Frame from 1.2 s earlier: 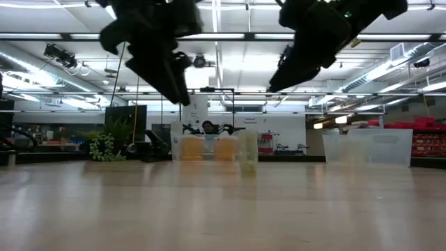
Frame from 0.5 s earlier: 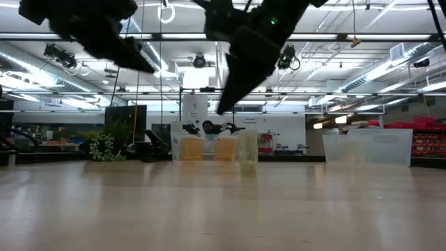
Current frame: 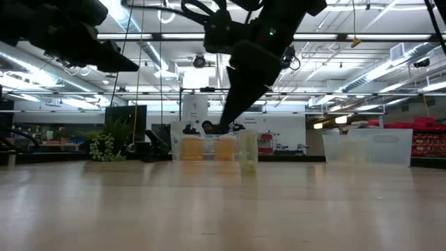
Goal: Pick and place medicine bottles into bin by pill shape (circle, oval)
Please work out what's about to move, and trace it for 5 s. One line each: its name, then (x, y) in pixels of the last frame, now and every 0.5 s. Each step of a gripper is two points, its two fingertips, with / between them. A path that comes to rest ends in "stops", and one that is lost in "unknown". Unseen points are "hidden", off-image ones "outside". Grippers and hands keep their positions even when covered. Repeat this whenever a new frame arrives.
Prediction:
pale translucent medicine bottle: (248, 147) (248, 147) (248, 147) (250, 147) (261, 132) (291, 91) (330, 107) (340, 120) (344, 133) (344, 140) (344, 146)
robot's left gripper: (140, 66)/(131, 62) (135, 61)/(127, 57) (133, 64)/(125, 60) (130, 66)/(122, 62) (121, 72)/(115, 69) (117, 73)/(108, 71) (118, 61)/(111, 58) stops
robot's right gripper: (226, 128)/(227, 125) (232, 131)/(233, 129) (245, 148)/(246, 144) (245, 147)/(246, 145) (256, 127)/(257, 125) (284, 86)/(286, 86) (325, 105)/(331, 105) (333, 118)/(341, 117) (337, 132)/(345, 130) (338, 146)/(345, 144) (337, 146)/(346, 144)

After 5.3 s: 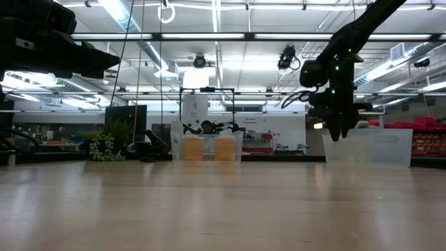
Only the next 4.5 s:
robot's right gripper: (336, 143)/(346, 141) (323, 100)/(333, 101) (324, 80)/(325, 87) (338, 79)/(336, 85) (341, 75)/(341, 81) stops

